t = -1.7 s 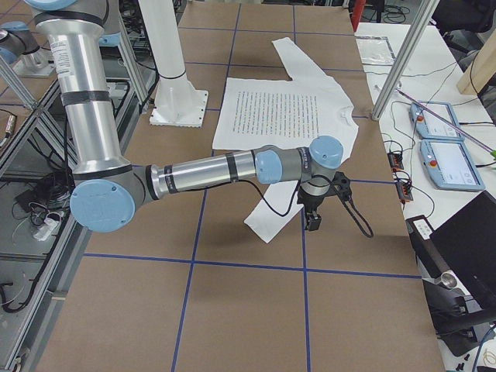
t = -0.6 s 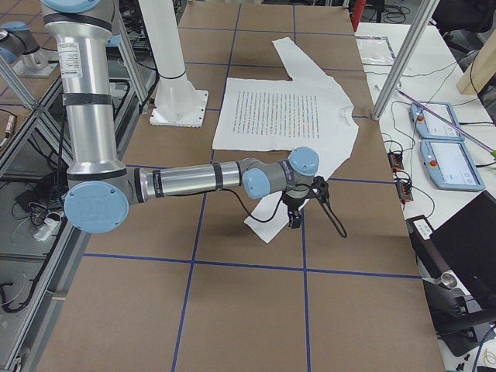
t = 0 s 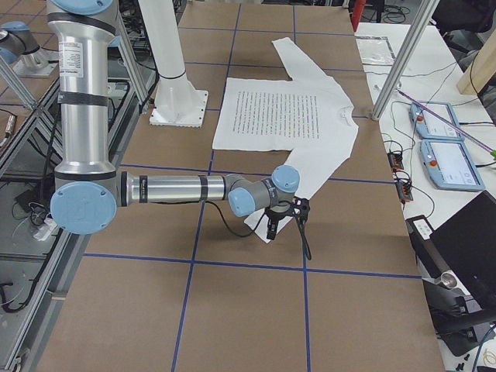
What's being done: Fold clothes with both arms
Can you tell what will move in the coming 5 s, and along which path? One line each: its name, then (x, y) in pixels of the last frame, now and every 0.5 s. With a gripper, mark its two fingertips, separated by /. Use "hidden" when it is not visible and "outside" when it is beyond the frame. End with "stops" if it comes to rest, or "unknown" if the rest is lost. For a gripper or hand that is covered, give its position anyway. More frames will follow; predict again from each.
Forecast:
white long-sleeved shirt: (292, 129) (292, 129) (292, 129) (292, 129) (292, 129) (292, 124) (292, 119) (291, 113) (290, 112) stops
robot's right gripper: (273, 215)/(270, 236) (271, 228)/(266, 246) (272, 226)/(265, 243) (269, 231)/(264, 242) (268, 232)/(268, 233) (282, 201)/(282, 202) (305, 147)/(304, 148) (321, 92)/(320, 92) (318, 71)/(318, 71) (311, 67)/(310, 67) (308, 66)/(307, 67)

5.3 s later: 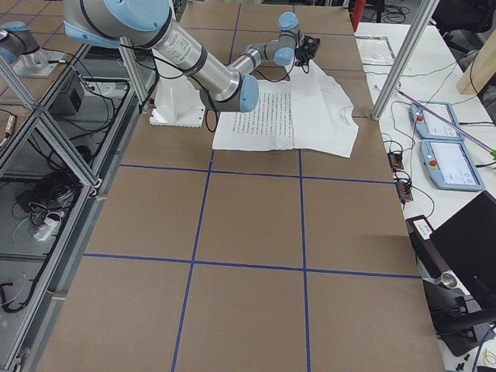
robot's left gripper: outside outside (293, 4)/(288, 9) (293, 15)/(291, 20) (291, 27)/(289, 31) (288, 36)/(286, 40) (286, 38)/(285, 42) (286, 37)/(285, 42) (286, 39)/(286, 41) (290, 39)/(290, 39) (298, 37)/(298, 37)
robot's right gripper: (307, 65)/(307, 65) (309, 62)/(307, 66) (313, 49)/(307, 62) (312, 54)/(304, 70) (305, 74)/(296, 91) (305, 91)/(296, 108) (305, 93)/(296, 110) (305, 92)/(296, 110) (304, 92)/(295, 109) (305, 91)/(296, 109) (308, 102)/(299, 121)

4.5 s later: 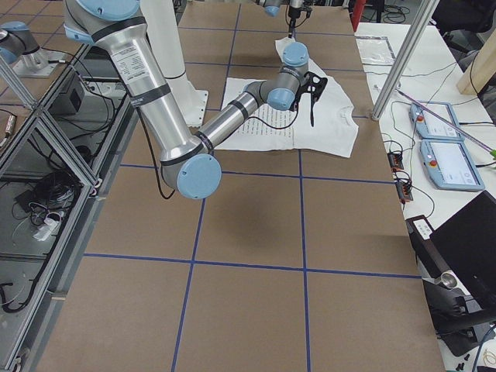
robot's left gripper: (290, 39)/(290, 39) (298, 37)/(298, 37) (300, 57)/(300, 57) (304, 94)/(304, 94) (292, 116)/(292, 116) (291, 124)/(291, 124) (292, 128)/(292, 128) (294, 125)/(295, 126) (291, 98)/(292, 99) (285, 71)/(285, 72) (279, 60)/(279, 61)
robot's right gripper: (305, 91)/(296, 109) (308, 102)/(299, 121) (307, 116)/(298, 135) (304, 123)/(295, 144) (303, 125)/(294, 146) (302, 126)/(294, 147) (302, 127)/(293, 148) (302, 126)/(293, 147) (287, 120)/(278, 139) (252, 120)/(242, 135) (225, 129)/(213, 142)

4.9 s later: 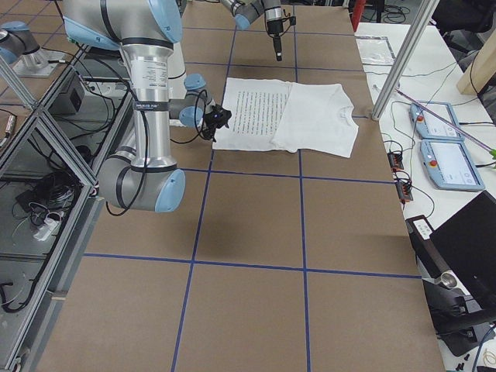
robot's right gripper: (227, 129)/(216, 141) (218, 132)/(205, 144) (217, 136)/(205, 147) (217, 139)/(206, 150) (217, 140)/(206, 151) (217, 142)/(207, 151) (217, 143)/(208, 151) (216, 143)/(209, 150) (214, 147)/(213, 147) (217, 146)/(217, 146) (218, 142)/(218, 142)

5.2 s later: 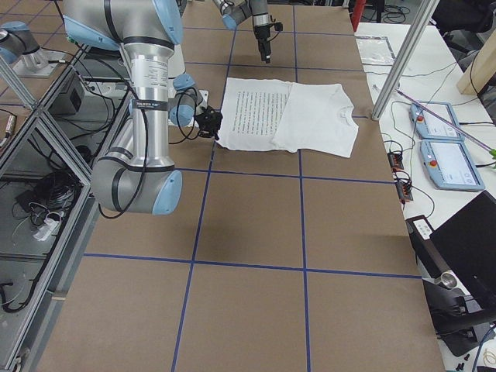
white long-sleeved shirt: (286, 117) (286, 117) (286, 117) (286, 117) (286, 117) (280, 115) (275, 114) (277, 114) (287, 116) (298, 116) (301, 117)
robot's left gripper: (264, 63)/(268, 65) (240, 72)/(243, 78) (229, 75)/(231, 82) (228, 77)/(230, 83) (229, 79)/(229, 79) (227, 76)/(227, 76) (217, 65)/(217, 65) (230, 59)/(230, 59) (276, 64)/(276, 64) (310, 67)/(311, 67) (326, 74)/(326, 74)
robot's right gripper: (218, 140)/(218, 140) (217, 139)/(217, 139) (216, 139)/(216, 139) (216, 139)/(216, 139) (216, 140)/(216, 140) (213, 139)/(213, 139) (199, 130)/(199, 130) (217, 122)/(217, 122) (263, 119)/(263, 119) (305, 129)/(305, 129) (326, 147)/(326, 147)

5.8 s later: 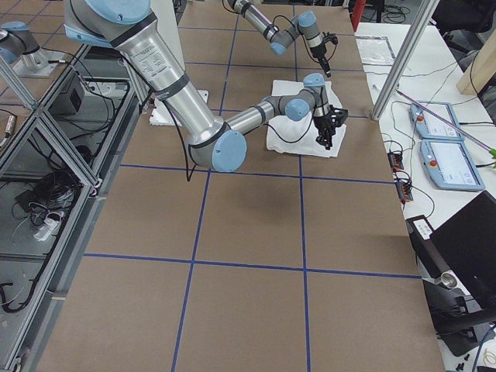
white long-sleeved shirt: (306, 119) (306, 119) (306, 119) (304, 119) (299, 122) (294, 124) (283, 126) (264, 130) (252, 133) stops
robot's left gripper: (328, 75)/(329, 77) (328, 73)/(330, 76) (327, 73)/(329, 76) (327, 73)/(329, 76) (327, 72)/(329, 76) (327, 73)/(329, 76) (321, 74)/(323, 76) (283, 83)/(286, 83) (264, 86)/(269, 88) (260, 89)/(264, 92) (259, 90)/(264, 93)
robot's right gripper: (329, 148)/(329, 149) (328, 134)/(321, 146) (294, 136)/(283, 150) (285, 140)/(273, 154) (279, 142)/(272, 150) (263, 141)/(263, 141) (228, 134)/(227, 134) (194, 127)/(191, 130) (225, 107)/(212, 119) (246, 106)/(232, 119) (247, 108)/(233, 120)

